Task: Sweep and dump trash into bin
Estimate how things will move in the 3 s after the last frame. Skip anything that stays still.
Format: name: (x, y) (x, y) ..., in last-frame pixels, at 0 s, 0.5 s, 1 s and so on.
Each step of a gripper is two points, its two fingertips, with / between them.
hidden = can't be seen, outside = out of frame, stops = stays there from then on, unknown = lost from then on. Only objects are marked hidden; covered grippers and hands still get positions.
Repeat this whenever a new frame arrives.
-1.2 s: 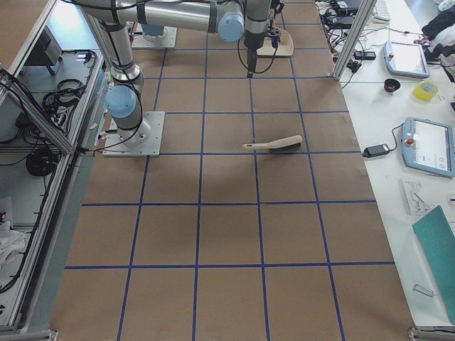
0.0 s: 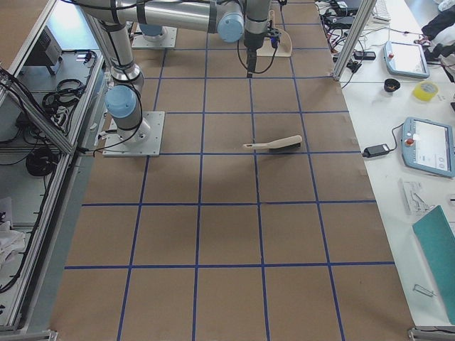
robot's left gripper: (270, 11)/(281, 12) outside outside outside outside outside outside

